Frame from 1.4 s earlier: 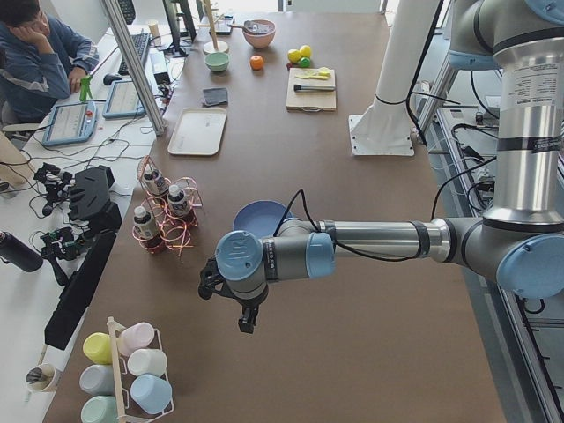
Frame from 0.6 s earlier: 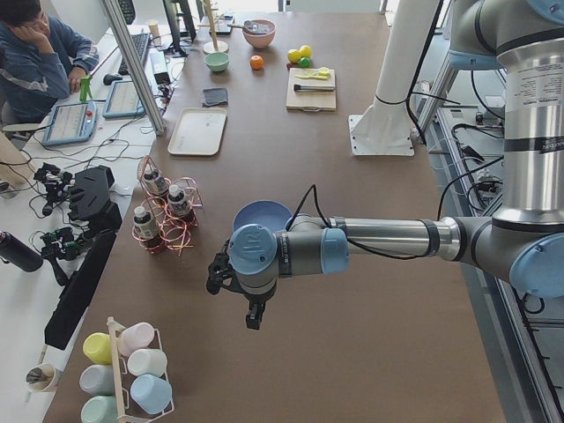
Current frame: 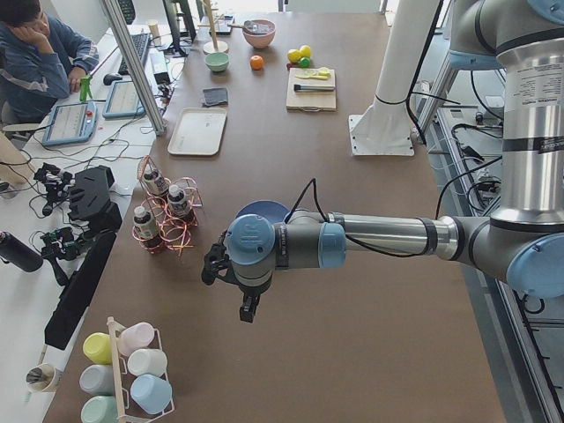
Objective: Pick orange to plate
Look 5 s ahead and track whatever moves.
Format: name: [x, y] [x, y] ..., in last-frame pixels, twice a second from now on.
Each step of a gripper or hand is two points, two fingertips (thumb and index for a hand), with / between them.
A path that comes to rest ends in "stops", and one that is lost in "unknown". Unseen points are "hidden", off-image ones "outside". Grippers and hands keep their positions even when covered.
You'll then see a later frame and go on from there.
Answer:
robot's left gripper: [252, 314]/[261, 280] [231, 314]/[247, 283] [225, 314]/[243, 283] [216, 298]/[233, 268] [218, 267]/[230, 237] [220, 256]/[231, 226] [220, 255]/[231, 225] [222, 262]/[233, 233] [228, 283]/[236, 256] [241, 271]/[247, 248] [247, 262]/[252, 243]
robot's right gripper: [284, 3]/outside [285, 3]/outside [284, 2]/outside [280, 1]/outside [268, 9]/[267, 2] [253, 41]/[254, 32] [248, 56]/[248, 48] [249, 57]/[249, 48] [248, 54]/[249, 46] stops

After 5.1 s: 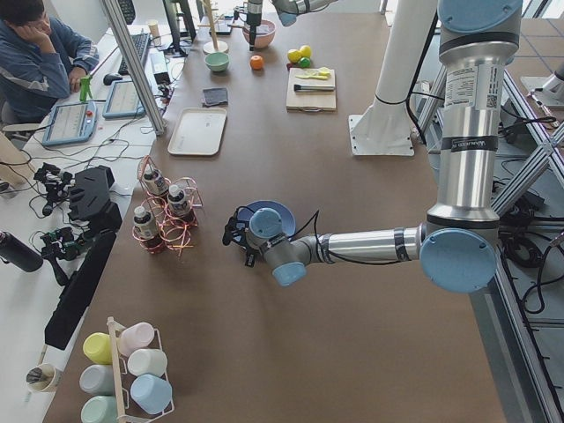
blue plate: [264, 226] [267, 226] [269, 226] [263, 193] [258, 158] [262, 147] [266, 136] [269, 130] stops
robot's left gripper: [248, 261]/[254, 243] [254, 262]/[259, 248] [257, 254]/[259, 250] [258, 227]/[258, 225] [251, 175]/[251, 174] [257, 149]/[257, 148] [264, 146]/[264, 144] [258, 154]/[260, 138] [240, 204]/[247, 182] [223, 257]/[235, 231] [227, 278]/[240, 250]

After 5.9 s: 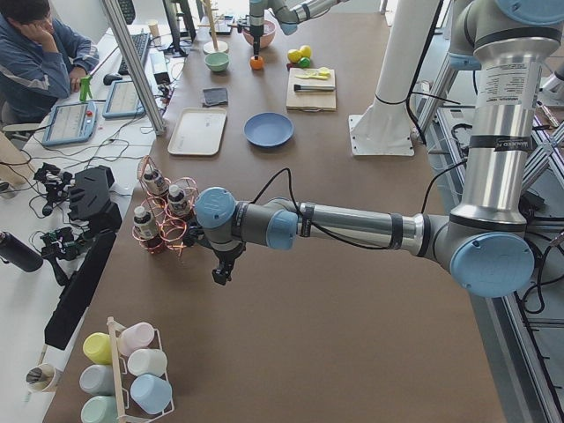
orange fruit: [256, 63] [256, 63] [256, 63] [256, 63] [253, 63] [249, 74] [255, 101] [265, 115] [271, 125] stops
robot's left gripper: [228, 279]/[242, 251] [228, 278]/[242, 251] [228, 278]/[242, 251] [228, 278]/[242, 251] [228, 278]/[242, 251] [228, 278]/[242, 251] [228, 278]/[242, 251] [232, 281]/[245, 254] [233, 282]/[246, 254] [236, 281]/[249, 254] [243, 282]/[254, 254]
robot's right gripper: [254, 59]/[255, 50] [254, 63]/[254, 53] [254, 65]/[254, 55] [254, 67]/[254, 58] [250, 65]/[251, 58] [244, 78]/[248, 71] [247, 110]/[255, 102] [260, 128]/[268, 119] [264, 132]/[271, 122] [263, 134]/[269, 125] [246, 116]/[254, 105]

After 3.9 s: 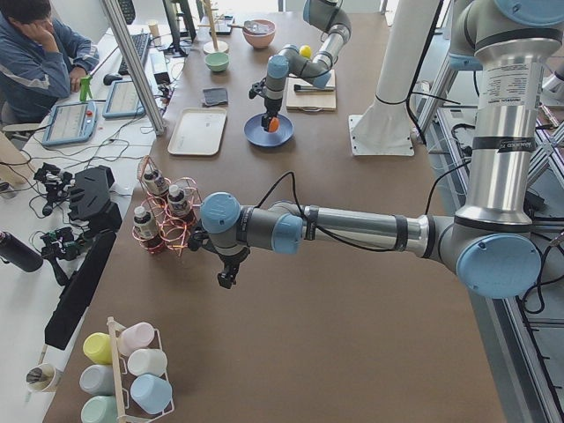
hand on the left: [38, 26]/[48, 20] [38, 26]/[47, 20] [37, 26]/[47, 19] [37, 26]/[47, 18] [37, 26]/[47, 18] [37, 26]/[47, 18] [36, 25]/[45, 17] [34, 23]/[42, 14] [33, 21]/[39, 11] [57, 48]/[63, 45] [81, 74]/[87, 78]
robot's left gripper: [233, 282]/[246, 254] [235, 283]/[248, 255] [241, 281]/[253, 253] [250, 297]/[260, 268] [249, 311]/[259, 281] [242, 287]/[252, 257] [235, 287]/[248, 256] [242, 305]/[256, 274] [243, 306]/[256, 275] [242, 305]/[255, 275] [246, 316]/[258, 284]
robot's right gripper: [264, 131]/[271, 122] [264, 134]/[270, 125] [253, 125]/[260, 114] [240, 81]/[246, 70] [249, 39]/[251, 29] [263, 18]/[262, 8] [275, 10]/[275, 0] [278, 4]/outside stops

